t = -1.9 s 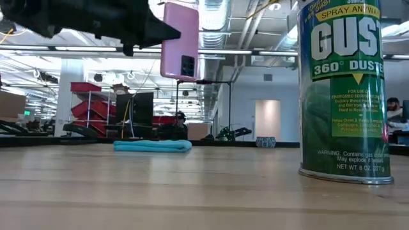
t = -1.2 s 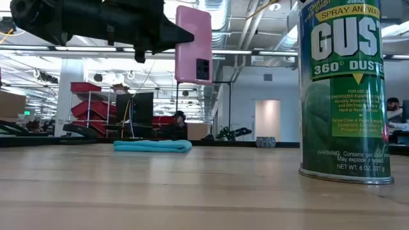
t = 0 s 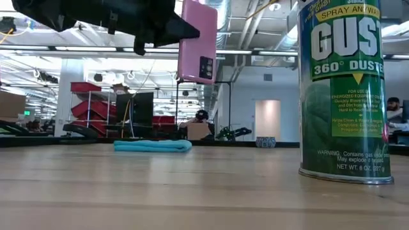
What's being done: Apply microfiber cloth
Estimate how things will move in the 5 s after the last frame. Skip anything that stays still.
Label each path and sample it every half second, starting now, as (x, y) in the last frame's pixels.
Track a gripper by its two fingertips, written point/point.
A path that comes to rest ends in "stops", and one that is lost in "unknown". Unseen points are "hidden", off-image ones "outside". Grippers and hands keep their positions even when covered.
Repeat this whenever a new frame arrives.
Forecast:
pink smartphone: (197, 42) (197, 41) (197, 41) (185, 42) (170, 43) (159, 28) (157, 29) (164, 33) (173, 39) (183, 44) (188, 40)
green air duster can: (343, 74) (343, 74) (341, 74) (330, 74) (328, 74) (328, 74) (328, 74) (326, 74) (318, 75) (311, 76) (309, 77)
left gripper: (199, 34)/(196, 36) (199, 33)/(195, 34) (199, 33)/(195, 34) (188, 34)/(184, 36) (173, 36)/(170, 38) (161, 20)/(158, 22) (160, 17)/(157, 20) (167, 23)/(164, 25) (177, 30)/(173, 32) (187, 38)/(183, 39) (190, 33)/(187, 35)

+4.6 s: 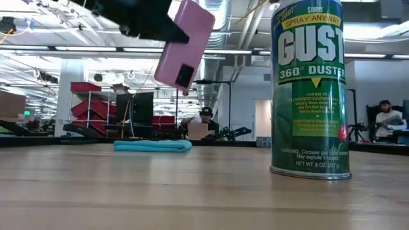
pink smartphone: (185, 45) (189, 38) (191, 36) (182, 41) (180, 42) (185, 43) (204, 48) stops
left gripper: (189, 40)/(185, 40) (191, 32)/(187, 33) (193, 29)/(189, 31) (184, 34)/(180, 36) (182, 35)/(178, 37) (188, 36)/(184, 38) (206, 41)/(203, 43) stops

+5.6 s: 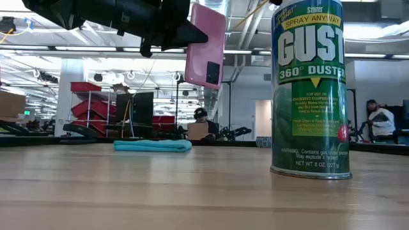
pink smartphone: (206, 46) (206, 45) (207, 42) (197, 36) (184, 29) (172, 22) (153, 35) (134, 47) (134, 54) (130, 54) (125, 59)
left gripper: (208, 39)/(204, 41) (208, 37)/(204, 39) (209, 34)/(205, 36) (198, 28)/(195, 30) (185, 23)/(181, 24) (172, 17)/(168, 19) (154, 30)/(150, 31) (135, 43)/(132, 44) (135, 49)/(132, 50) (131, 49)/(128, 50) (127, 55)/(123, 55)
right gripper: outside outside outside outside outside outside outside (256, 37)/(259, 40) (231, 45)/(235, 48) (199, 65)/(204, 66) (183, 95)/(189, 94)

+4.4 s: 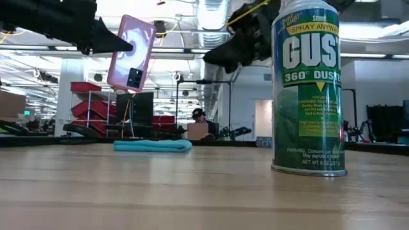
pink smartphone: (132, 53) (125, 59) (125, 59) (125, 59) (125, 61) (125, 61) (125, 61) (126, 54) (131, 43) (136, 40) (138, 35)
blue microfiber cloth: (153, 146) (153, 146) (153, 146) (153, 146) (153, 146) (152, 145) (154, 144) (151, 114) (152, 70) (143, 36) (141, 38)
left gripper: (132, 48)/(129, 49) (127, 55)/(123, 55) (127, 55)/(124, 55) (127, 54)/(124, 55) (127, 56)/(123, 57) (127, 56)/(123, 57) (127, 56)/(123, 57) (128, 48)/(125, 50) (132, 37)/(129, 39) (135, 35)/(133, 37) (137, 30)/(135, 32)
right gripper: (203, 58)/(207, 60) (184, 92)/(190, 91) (180, 108)/(184, 109) (175, 124)/(179, 127) (174, 131)/(176, 134) (171, 147)/(176, 143) (174, 146)/(177, 143) (165, 87)/(169, 86) (167, 52)/(171, 52) outside outside

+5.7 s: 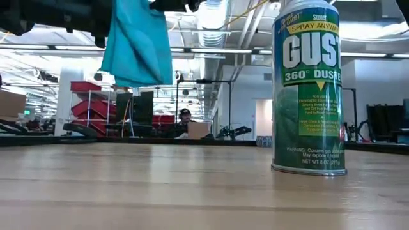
pink smartphone: (142, 27) (142, 25) (142, 24) (144, 31) (141, 23) (140, 18) (142, 18) (144, 20) (141, 23) (138, 26) (137, 30)
blue microfiber cloth: (137, 42) (134, 41) (136, 37) (131, 61) (133, 58) (136, 47) (152, 21) (184, 19) (212, 55) (241, 90) (267, 117)
left gripper: (141, 23)/(138, 25) (141, 20)/(138, 22) (141, 20)/(139, 22) (142, 25)/(140, 27) (141, 14)/(139, 18) (141, 9)/(138, 13) (142, 12)/(139, 15) (142, 16)/(140, 18) (140, 18)/(137, 21) (137, 21)/(135, 24) (136, 24)/(134, 27)
right gripper: (150, 6)/(153, 8) (149, 8)/(152, 10) (152, 4)/(155, 6) (154, 31)/(157, 33) (152, 25)/(155, 27) (150, 22)/(153, 23) outside outside outside (251, 65)/(254, 65) (278, 82)/(281, 83)

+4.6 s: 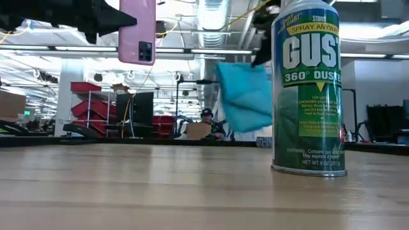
pink smartphone: (137, 27) (137, 31) (137, 33) (138, 13) (144, 22) (151, 31) (156, 32) (159, 23) (162, 18) (167, 27) (172, 36)
blue microfiber cloth: (247, 97) (272, 121) (252, 149) stops
left gripper: (137, 22)/(134, 24) (136, 25)/(134, 27) (136, 26)/(134, 29) (136, 4)/(134, 8) (143, 17)/(140, 17) (149, 31)/(146, 25) (154, 35)/(150, 26) (157, 27)/(151, 16) (159, 24)/(152, 11) (160, 31)/(155, 17) (164, 38)/(160, 26)
right gripper: (251, 65)/(254, 65) (284, 86)/(288, 88) (251, 85)/(254, 74) (225, 42)/(228, 31) (215, 34)/(219, 22) (205, 26)/(210, 13) (200, 24)/(205, 11) (200, 31)/(206, 18) (194, 35)/(200, 22) (183, 31)/(187, 17) (178, 24)/(185, 11)

